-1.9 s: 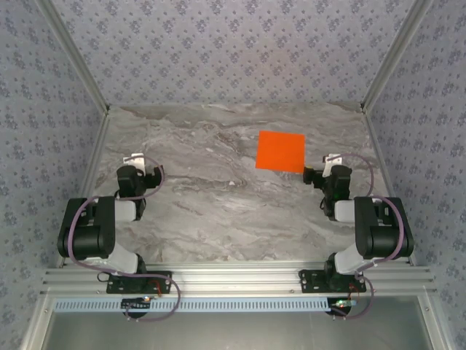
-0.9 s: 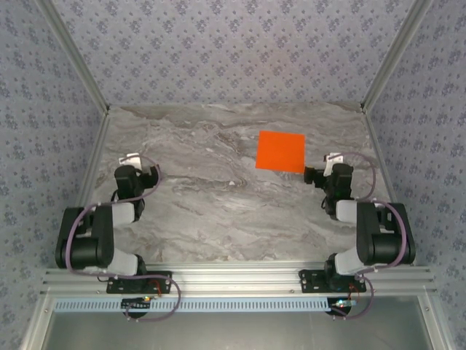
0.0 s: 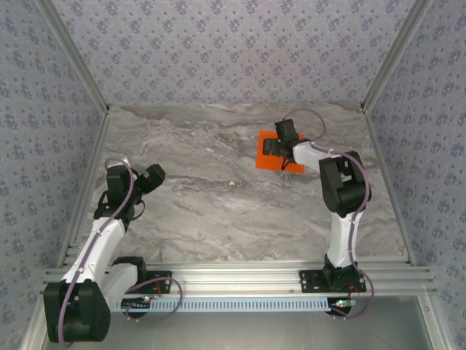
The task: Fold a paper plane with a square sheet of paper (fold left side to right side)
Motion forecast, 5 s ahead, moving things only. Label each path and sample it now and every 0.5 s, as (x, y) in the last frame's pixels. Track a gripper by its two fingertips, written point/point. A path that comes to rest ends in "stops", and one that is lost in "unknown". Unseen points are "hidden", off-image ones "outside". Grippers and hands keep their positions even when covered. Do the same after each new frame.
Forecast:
orange square paper sheet: (280, 152) (279, 155) (260, 177) (249, 190) (250, 190) (250, 190) (247, 191) (245, 191) (242, 191) (242, 177) (239, 165)
robot's left gripper: (139, 183)/(158, 170) (139, 185)/(158, 171) (142, 185)/(161, 172) (195, 180)/(210, 173) (226, 201)/(240, 196) (228, 201)/(238, 197) (228, 200)/(237, 197) (228, 200)/(237, 197) (217, 190)/(229, 186) (203, 183)/(214, 177) (211, 167)/(217, 170)
robot's right gripper: (268, 147)/(291, 149) (262, 162)/(285, 163) (238, 196)/(262, 193) (241, 192)/(265, 190) (256, 182)/(280, 183) (248, 185)/(272, 185) (244, 192)/(265, 192) (250, 191)/(264, 193) (252, 194)/(257, 194) (249, 180)/(252, 180) (253, 171)/(255, 170)

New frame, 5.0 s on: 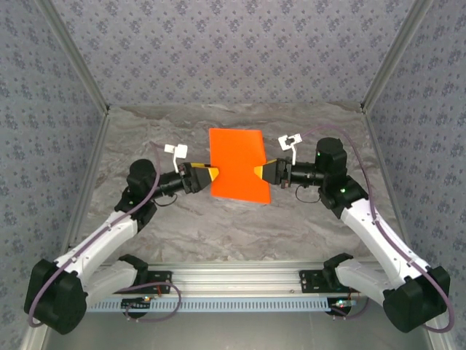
orange square paper sheet: (239, 165) (245, 169) (239, 188) (236, 199) (241, 199) (243, 198) (244, 198) stops
robot's left gripper: (212, 167)/(217, 170) (224, 170)/(224, 170) (222, 194)/(222, 194) (216, 199)/(217, 198) (220, 192)/(228, 190) (236, 193)/(245, 190) (238, 194)/(243, 191) (236, 193)/(242, 191) (229, 194)/(239, 192) (233, 199)/(241, 197) (233, 199)/(241, 198)
robot's right gripper: (253, 171)/(254, 170) (256, 177)/(263, 175) (267, 194)/(277, 194) (255, 201)/(257, 202) (252, 202)/(253, 202) (255, 200)/(257, 201) (249, 184)/(254, 187) (247, 191)/(247, 191) (254, 197)/(255, 198) (254, 197)/(257, 198) (261, 184)/(272, 186)

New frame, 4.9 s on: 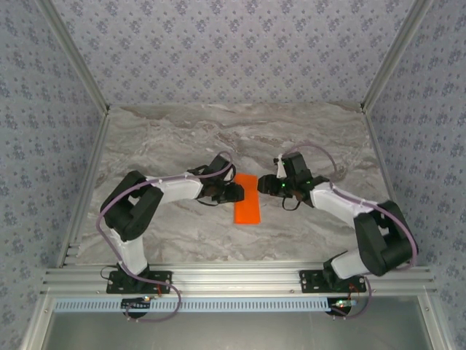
robot's right gripper: (258, 186)/(267, 188) (268, 190)/(279, 192) (268, 190)/(279, 192) (268, 191)/(279, 193) (268, 191)/(279, 193) (268, 191)/(279, 194) (268, 192)/(279, 194) (268, 192)/(279, 194) (266, 193)/(277, 195) (258, 199)/(262, 200) (251, 199)/(254, 200)

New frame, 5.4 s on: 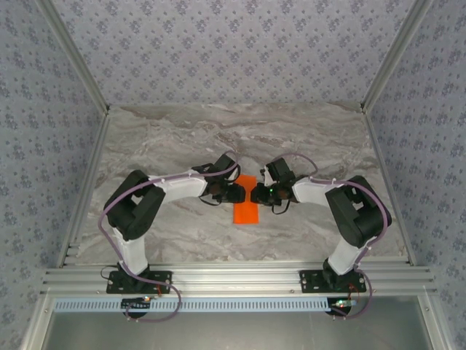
robot's left gripper: (231, 198)/(241, 198) (238, 190)/(244, 190) (239, 198)/(244, 198) (228, 200)/(232, 199) (238, 192)/(242, 191) (240, 195)/(243, 194) (240, 195)/(243, 194) (240, 196)/(244, 195) (240, 198)/(244, 198) (240, 210)/(243, 210) (240, 225)/(243, 226)
robot's right gripper: (251, 200)/(254, 201) (251, 200)/(254, 201) (251, 200)/(254, 201) (251, 200)/(254, 201) (251, 200)/(254, 201) (250, 198)/(253, 199) (248, 178)/(250, 178) (246, 184)/(248, 185) stops

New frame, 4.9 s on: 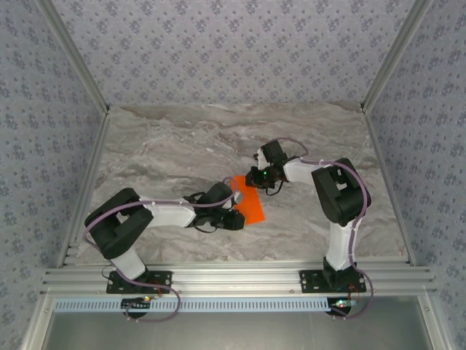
robot's left gripper: (240, 225)/(243, 225) (235, 217)/(239, 218) (243, 205)/(247, 205) (243, 205)/(247, 205) (243, 205)/(247, 205) (244, 203)/(248, 203) (242, 197)/(246, 197) (239, 189)/(243, 189) (236, 177)/(240, 176) (230, 168)/(235, 167) (221, 167)/(226, 166)
robot's right gripper: (246, 185)/(248, 185) (246, 185)/(248, 185) (245, 185)/(247, 185) (250, 172)/(258, 174) (258, 213)/(261, 214) (259, 217)/(261, 217) (260, 216)/(262, 216) (260, 214)/(262, 215) (260, 213)/(262, 213) (259, 216)/(261, 216) (258, 215)/(265, 215)

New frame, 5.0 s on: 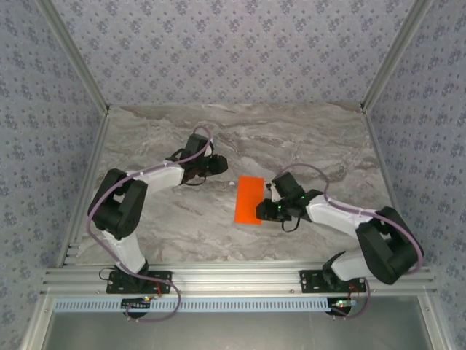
robot's left gripper: (220, 167)/(226, 165) (241, 186)/(246, 185) (240, 190)/(245, 189) (239, 190)/(244, 189) (239, 191)/(244, 190) (239, 191)/(244, 190) (235, 190)/(242, 189) (239, 200)/(250, 205) (245, 213)/(260, 223) (247, 209)/(262, 220) (250, 211)/(254, 215)
robot's right gripper: (257, 215)/(264, 216) (275, 207)/(285, 210) (275, 210)/(286, 213) (263, 211)/(273, 215) (256, 211)/(265, 216) (254, 210)/(262, 215) (254, 203)/(260, 207) (252, 193)/(257, 197) (250, 186)/(255, 191) stops

